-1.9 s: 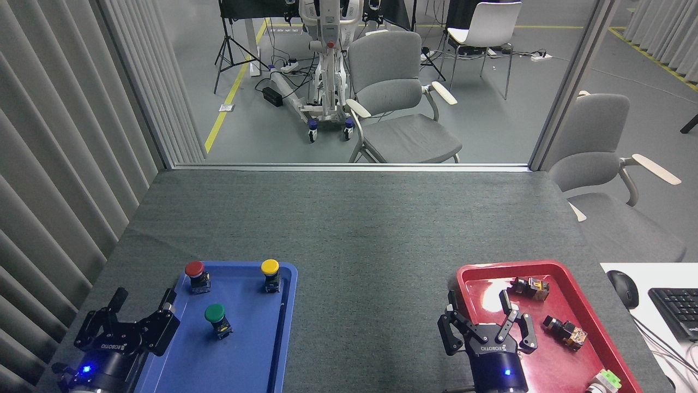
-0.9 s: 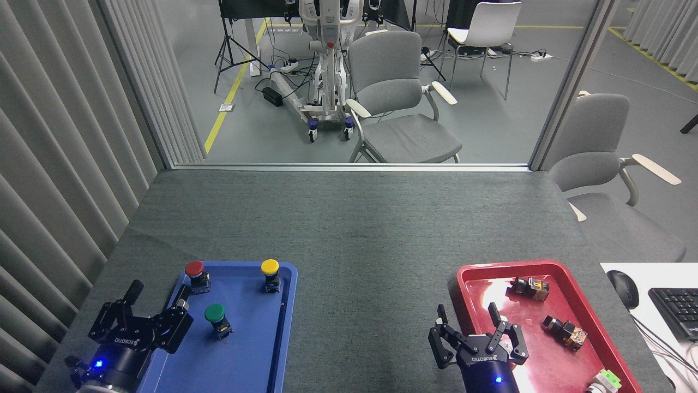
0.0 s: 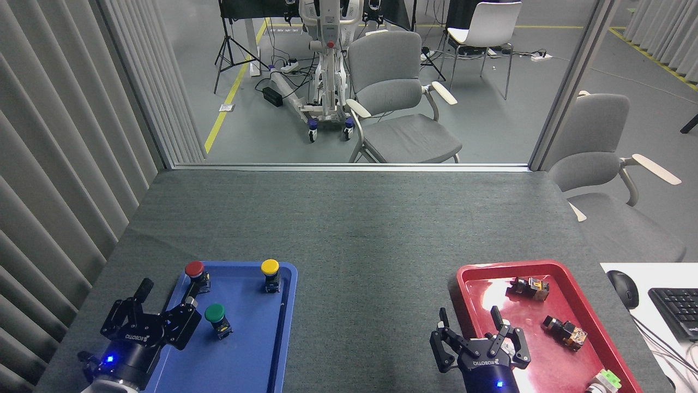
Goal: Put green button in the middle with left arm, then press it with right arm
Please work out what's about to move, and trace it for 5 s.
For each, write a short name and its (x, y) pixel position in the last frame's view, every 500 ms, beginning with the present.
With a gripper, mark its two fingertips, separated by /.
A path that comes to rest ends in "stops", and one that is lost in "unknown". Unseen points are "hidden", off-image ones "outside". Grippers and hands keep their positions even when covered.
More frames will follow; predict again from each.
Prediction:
green push button: (217, 320) (217, 320) (217, 320) (217, 320) (217, 320) (217, 320) (219, 320) (234, 313) (309, 290) (376, 299) (375, 317)
robot's left gripper: (150, 276)/(192, 279) (158, 284)/(199, 289) (174, 310)/(214, 314) (182, 322)/(223, 324) (198, 321)/(237, 324) (207, 314)/(242, 316) (221, 310)/(230, 310) (237, 295)/(240, 296) (333, 277)/(334, 277) (389, 289)/(390, 290) (385, 306)/(387, 307)

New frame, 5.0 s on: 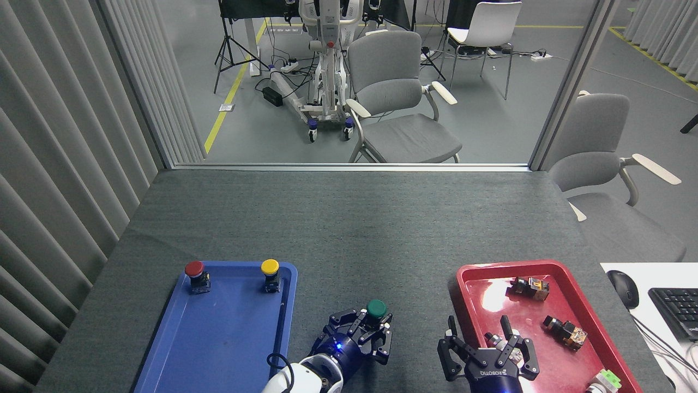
robot's left gripper: (385, 306)/(387, 306) (361, 302)/(397, 319) (325, 282)/(360, 303) (226, 261)/(263, 274) (159, 257)/(198, 261) (157, 261)/(191, 260) (163, 282)/(200, 282) (120, 275)/(162, 269) (122, 278)/(163, 271) (148, 280)/(190, 280) (151, 293)/(195, 297)
robot's right gripper: (501, 316)/(453, 317) (498, 315)/(451, 316) (491, 308)/(451, 309) (440, 290)/(427, 293) (387, 294)/(386, 294) (368, 304)/(367, 304) (369, 308)/(367, 309) (371, 312)/(369, 313) (382, 282)/(373, 286) (466, 292)/(419, 296) (499, 301)/(451, 302)

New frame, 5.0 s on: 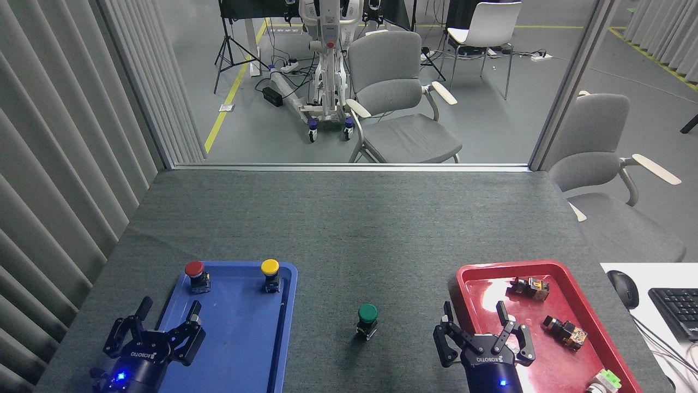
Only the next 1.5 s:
robot's right gripper: (497, 301)/(449, 302) (504, 304)/(455, 305) (511, 306)/(462, 307) (508, 309)/(458, 310)

